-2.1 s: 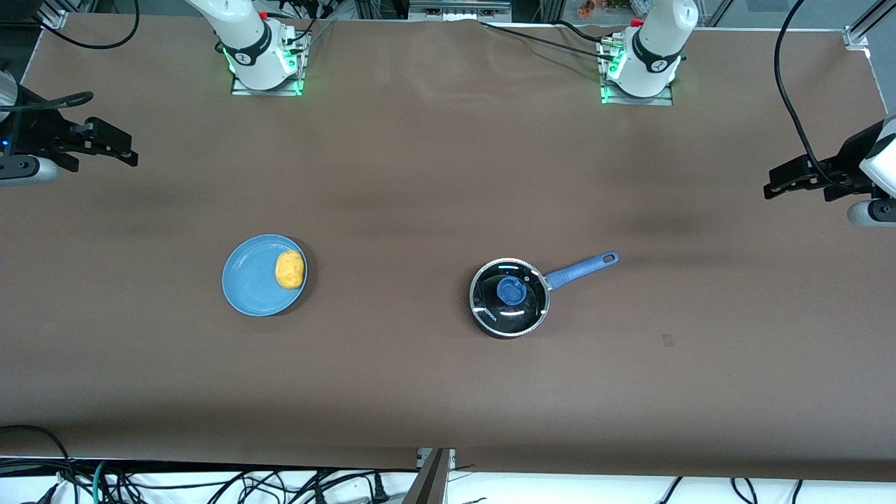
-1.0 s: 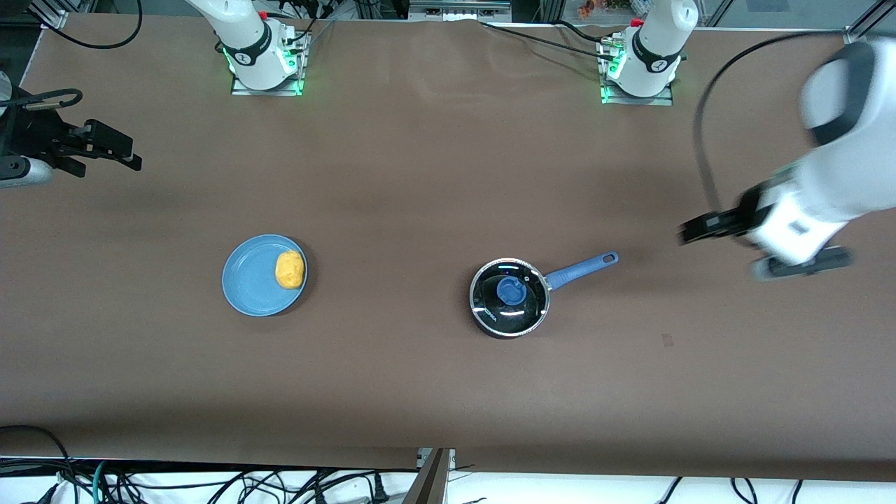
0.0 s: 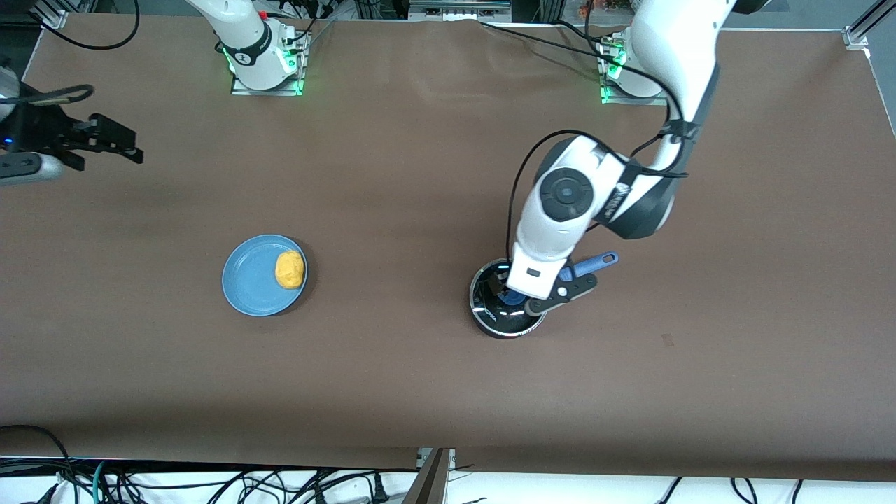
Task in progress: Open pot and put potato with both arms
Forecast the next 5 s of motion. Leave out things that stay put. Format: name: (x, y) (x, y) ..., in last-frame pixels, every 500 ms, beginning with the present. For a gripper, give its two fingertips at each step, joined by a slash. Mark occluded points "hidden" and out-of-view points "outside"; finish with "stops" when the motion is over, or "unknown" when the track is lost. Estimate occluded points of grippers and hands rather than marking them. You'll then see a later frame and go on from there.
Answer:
glass pot lid with blue knob: (508, 297) (508, 297) (508, 297) (508, 297) (508, 297) (508, 297) (508, 297) (575, 302) (642, 308) (693, 304) (723, 287)
yellow potato: (288, 269) (288, 269) (288, 269) (288, 269) (288, 269) (288, 269) (288, 269) (287, 270) (286, 271) (301, 268) (338, 261)
robot's left gripper: (503, 289)/(541, 272) (490, 288)/(527, 272) (493, 300)/(529, 282) (494, 307)/(528, 286) (497, 307)/(525, 288) (499, 305)/(524, 288) (503, 304)/(524, 289) (528, 310)/(553, 300) (614, 320)/(643, 325) (718, 296)/(745, 305) (743, 280)/(768, 287)
robot's right gripper: (85, 165)/(139, 158) (110, 164)/(163, 154) (104, 195)/(159, 186) (109, 202)/(163, 193) (142, 216)/(191, 208) (188, 231)/(233, 223) (249, 258)/(289, 252) (270, 272)/(306, 266) (273, 273)/(303, 267) (271, 275)/(292, 271) (289, 268)/(310, 265)

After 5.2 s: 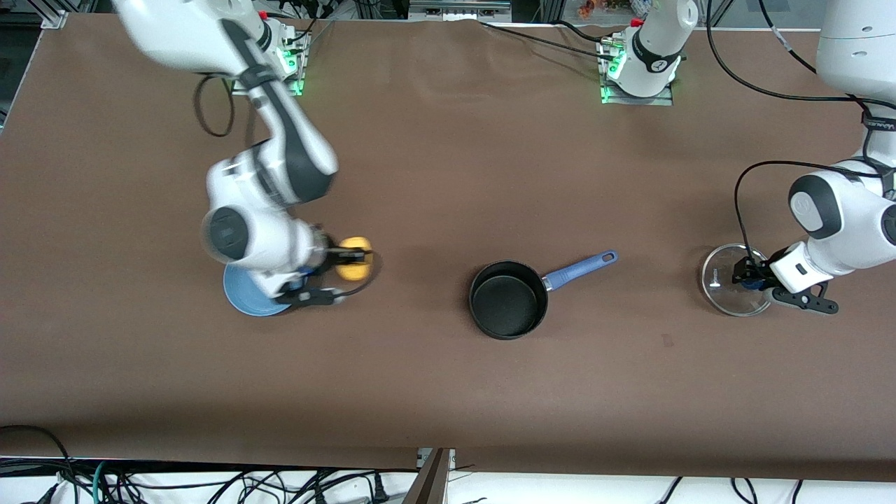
yellow potato: (354, 258) (433, 273) (495, 295) (516, 315) (511, 312) (505, 319) stops
robot's left gripper: (736, 279)/(760, 285) (730, 277)/(760, 284) (741, 265)/(781, 271) (793, 207)/(846, 209) (785, 191)/(840, 190) (777, 196)/(832, 194) stops
robot's right gripper: (339, 260)/(362, 260) (459, 270)/(478, 277) (475, 281)/(499, 292) (429, 285)/(462, 300) (298, 266)/(341, 271) (151, 174)/(201, 171) (100, 169)/(154, 159) (103, 167)/(157, 162) (92, 169)/(149, 165) stops

